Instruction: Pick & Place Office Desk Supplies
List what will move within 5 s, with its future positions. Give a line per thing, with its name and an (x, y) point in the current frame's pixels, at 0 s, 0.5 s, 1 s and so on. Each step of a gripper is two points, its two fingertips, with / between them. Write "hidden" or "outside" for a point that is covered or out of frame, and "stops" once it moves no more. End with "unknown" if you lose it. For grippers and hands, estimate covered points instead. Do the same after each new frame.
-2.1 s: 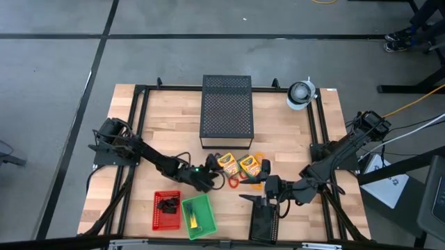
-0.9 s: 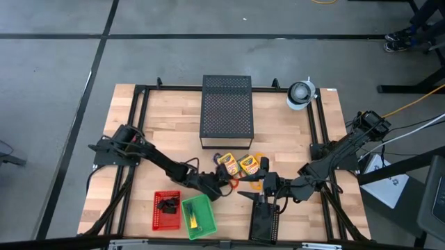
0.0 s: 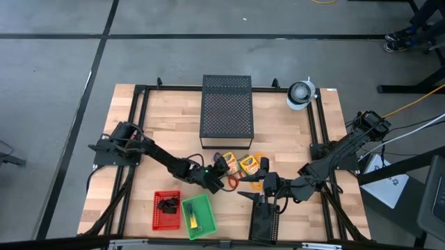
yellow and green crayon box: (229, 164) (232, 162) (223, 166) (214, 170) (205, 174) hidden hidden (200, 217) (198, 222) (197, 224) (196, 226)
robot's left gripper: (224, 163)/(219, 167) (227, 161)/(223, 165) (228, 161)/(226, 162) (225, 159)/(223, 160) (203, 171)/(201, 172) (195, 188)/(192, 190) (195, 187)/(192, 189) (201, 198)/(198, 199) (198, 203)/(195, 204) stops

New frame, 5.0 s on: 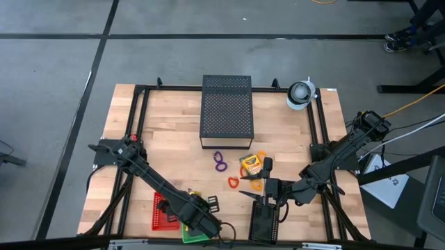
yellow and green crayon box: (196, 226) (198, 217) hidden hidden hidden hidden hidden hidden hidden (199, 211) hidden
robot's left gripper: (198, 204)/(195, 205) (199, 214)/(196, 215) (197, 219)/(194, 220) (198, 221)/(194, 222) (200, 220)/(197, 221) (198, 213)/(195, 214) (197, 214)/(194, 215) (196, 212)/(193, 213) (199, 209)/(193, 212) (203, 212)/(195, 215) (212, 205)/(205, 209)

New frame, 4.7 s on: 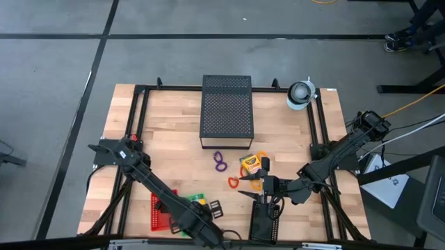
robot's left gripper: (206, 210)/(198, 213) (214, 201)/(208, 206) (205, 159)/(201, 167) (171, 126)/(169, 136) (180, 146)/(179, 153) (184, 152)/(183, 159) (195, 147)/(195, 154) (220, 157)/(218, 161) (239, 158)/(236, 161) stops
robot's right gripper: (238, 191)/(239, 179) (238, 191)/(239, 179) (239, 194)/(239, 183) (235, 190)/(236, 178) (230, 177)/(231, 166) (231, 164)/(234, 155) (228, 160)/(232, 152) (229, 163)/(232, 155) (230, 168)/(233, 159) (230, 169)/(232, 161) (228, 173)/(229, 164)

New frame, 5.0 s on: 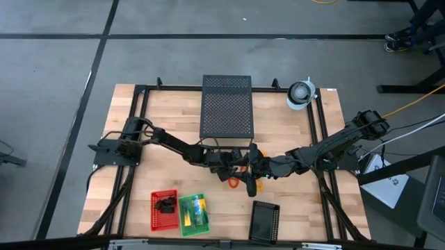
yellow and green crayon box: (252, 165) (252, 165) (253, 165) (253, 165) (253, 166) (254, 166) (254, 166) hidden hidden (241, 165) (230, 159)
robot's left gripper: (239, 159)/(235, 161) (240, 158)/(235, 160) (239, 148)/(235, 150) (240, 149)/(236, 151) (245, 149)/(241, 152) (243, 150)/(239, 152) (244, 151)/(243, 151) (243, 151)/(243, 151) (240, 150)/(240, 150) (238, 150)/(238, 150) (233, 150)/(233, 150)
robot's right gripper: (228, 173)/(229, 164) (228, 175)/(229, 165) (228, 174)/(229, 165) (228, 174)/(229, 165) (228, 173)/(229, 164) (228, 173)/(229, 164) (228, 173)/(229, 164) (228, 175)/(229, 166) (230, 187)/(229, 176) (233, 194)/(229, 183) (234, 198)/(230, 186)

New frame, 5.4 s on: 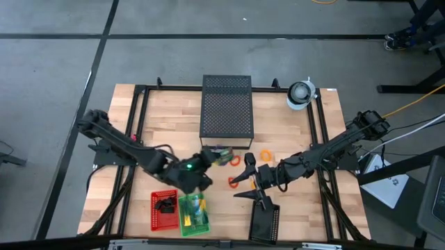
yellow and green crayon box: (220, 156) (197, 159) (197, 168) (198, 174) (203, 172) (205, 170) (205, 169) (206, 178) (203, 183) (210, 197) (216, 209)
robot's left gripper: (221, 149)/(221, 149) (199, 153)/(199, 153) (197, 158)/(197, 158) (198, 159)/(198, 159) (201, 161)/(201, 161) (204, 158)/(204, 158) (191, 144)/(191, 145) (158, 166)/(159, 172) (165, 171)/(165, 175) (166, 174)/(167, 177) (166, 177)/(166, 180)
robot's right gripper: (234, 196)/(230, 184) (226, 179)/(225, 168) (212, 179)/(211, 166) (206, 181)/(205, 167) (207, 181)/(205, 167) (206, 179)/(205, 168) (206, 177)/(205, 170) (203, 185)/(202, 178) (198, 188)/(200, 184) (212, 198)/(216, 196) (216, 210)/(221, 209)

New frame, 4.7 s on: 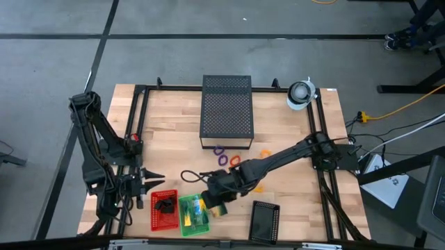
yellow and green crayon box: (216, 205) (216, 212) (216, 212) (215, 210) (214, 209) (214, 211) (212, 213) (204, 200) (195, 185) (202, 174) (204, 172)
robot's left gripper: (166, 175)/(166, 178) (166, 177)/(166, 180) (166, 178)/(166, 181) (166, 179)/(166, 182) (166, 179)/(166, 182) (166, 179)/(166, 183) (166, 180)/(166, 183) (163, 184)/(163, 187) (180, 203)/(179, 206) (195, 198)/(194, 201) (202, 200)/(201, 203)
robot's right gripper: (215, 205)/(220, 203) (214, 209)/(219, 208) (215, 211)/(220, 209) (212, 208)/(217, 206) (215, 207)/(220, 205) (214, 208)/(219, 207) (210, 211)/(215, 210) (205, 200)/(209, 198) (196, 191)/(199, 186) (204, 184)/(208, 179) (206, 182)/(210, 178)

